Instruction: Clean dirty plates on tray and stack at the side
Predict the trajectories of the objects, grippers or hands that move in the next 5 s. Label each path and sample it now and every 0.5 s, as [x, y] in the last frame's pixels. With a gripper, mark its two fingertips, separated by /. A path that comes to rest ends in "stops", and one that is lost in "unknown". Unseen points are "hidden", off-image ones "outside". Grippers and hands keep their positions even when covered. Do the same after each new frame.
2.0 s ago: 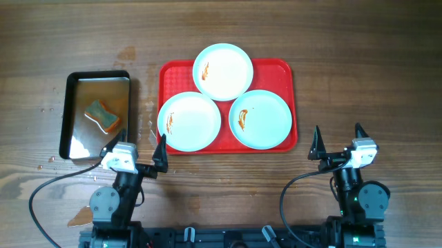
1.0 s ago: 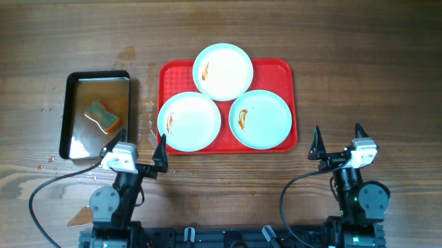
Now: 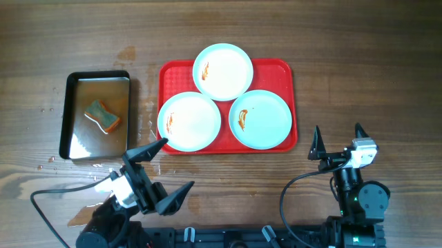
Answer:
orange and green sponge: [102, 116] [102, 116] [102, 116] [102, 116] [102, 116] [103, 116] [103, 117] [95, 105] [93, 94] [95, 99] [87, 100]
robot's left gripper: [166, 140]/[191, 179] [109, 138]/[148, 143] [94, 136]/[125, 113] [70, 148]/[91, 115] [76, 132]/[97, 103] [94, 122]/[107, 104] [105, 119]/[106, 118] [92, 107]/[92, 106] [94, 93]/[94, 93] [101, 97]/[101, 97] [92, 98]/[92, 98]

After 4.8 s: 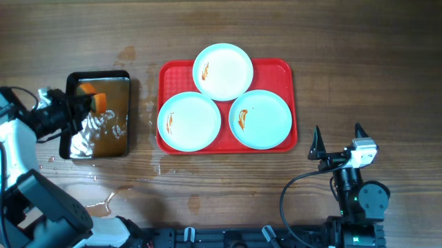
orange and green sponge: [92, 99] [80, 103] [77, 108] [76, 112] [86, 112] [89, 109] [93, 104] [88, 89] [131, 77] [189, 100] [204, 115]
robot's left gripper: [98, 96]/[98, 96] [85, 101]/[85, 101] [81, 107]/[81, 106] [78, 111]/[78, 110] [89, 108]/[88, 108] [98, 107]/[98, 107] [95, 115]/[95, 115] [97, 109]/[97, 109] [107, 68]/[107, 68] [212, 105]/[213, 105] [201, 115]/[212, 113]

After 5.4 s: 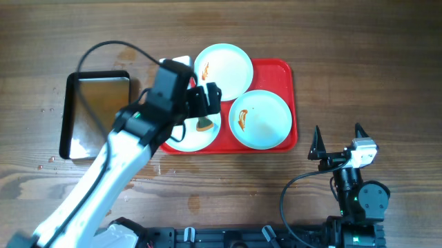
orange and green sponge: [204, 116] [204, 116] [204, 116] [204, 116] [204, 116] [204, 116] [202, 118] [195, 121] [184, 118] stops
robot's left gripper: [186, 97]/[219, 92] [167, 103]/[203, 96] [166, 103]/[202, 96] [165, 105]/[201, 98] [165, 104]/[201, 98] [185, 108]/[205, 103] [192, 113]/[204, 108] [195, 116]/[195, 116] [179, 109]/[179, 109] stops
robot's right gripper: [317, 127]/[355, 124] [316, 134]/[339, 117] [301, 110]/[332, 92] [307, 72]/[335, 61] [307, 67]/[334, 61] [301, 68]/[324, 77] [271, 87]/[299, 89] [260, 90]/[287, 91] [223, 104]/[233, 102] [217, 111]/[226, 109] [215, 113]/[226, 112]

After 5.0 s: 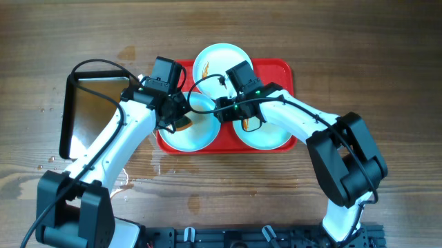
orange and green sponge: [181, 118] [186, 121] [193, 124] [192, 124] [185, 121] [181, 113] [184, 115] [188, 117] [186, 117] [166, 115] [185, 124]
robot's left gripper: [177, 111]/[177, 111] [179, 112]/[179, 112] [190, 119]/[190, 119] [188, 120]/[188, 120] [174, 117]/[174, 116] [180, 112]/[180, 112] [175, 119]/[175, 119] [178, 108]/[179, 108] [187, 115]/[187, 115] [160, 112]/[160, 112] [190, 125]/[190, 125]
robot's right gripper: [215, 113]/[226, 112] [216, 113]/[224, 112] stops

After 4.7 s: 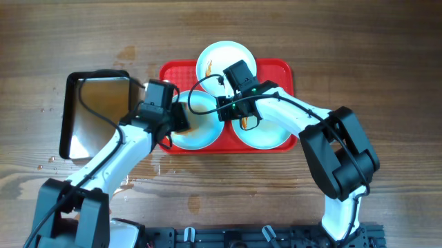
orange and green sponge: [182, 118] [188, 128] hidden hidden [106, 123] [107, 125] [109, 125] [111, 123] [125, 112] [136, 105] [139, 105]
light blue plate: [193, 120] [193, 119] [194, 121] [195, 100] [193, 75] [191, 80] [289, 67] [352, 74] [352, 89] stops
robot's left gripper: [180, 115]/[180, 115] [184, 124]/[184, 124] [156, 105]/[157, 105] [99, 110]/[99, 110] [97, 118]/[97, 118] [98, 118]/[98, 118] [99, 120]/[99, 120] [103, 118]/[103, 118] [117, 105]/[117, 104] [134, 103]/[134, 103] [134, 103]/[134, 103]
robot's right gripper: [221, 112]/[221, 112] [220, 112]/[221, 112] [221, 114]/[222, 114] [221, 84]/[221, 83] [209, 53]/[209, 53] [212, 75]/[212, 75] [332, 58]/[333, 58] [381, 99]/[382, 99] [305, 64]/[325, 74] [248, 65]/[272, 68] [245, 74]/[253, 75]

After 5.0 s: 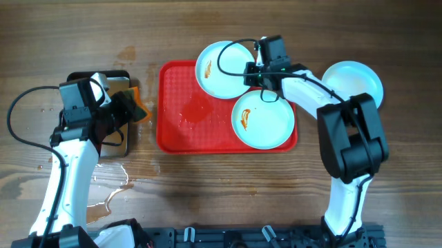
orange and green sponge: [139, 105] [139, 105] [139, 107] [170, 109] [191, 109] [192, 112] [183, 116] [180, 110] [189, 110] [194, 111] [195, 114]
light blue plate: [225, 70] [207, 87] [189, 112] [195, 112] stops
robot's left gripper: [134, 103]/[134, 103] [134, 103]/[134, 103] [135, 106]/[135, 106] [171, 112]/[171, 111] [190, 106]/[190, 106] [201, 106]/[201, 105] [186, 112]/[186, 112] [167, 101]/[167, 101] [190, 107]/[190, 107] [191, 108]/[191, 108] [197, 112]/[197, 112]
robot's right gripper: [245, 74]/[253, 75] [234, 85]/[234, 85] [218, 107]/[218, 107] [226, 109]/[226, 109] stops

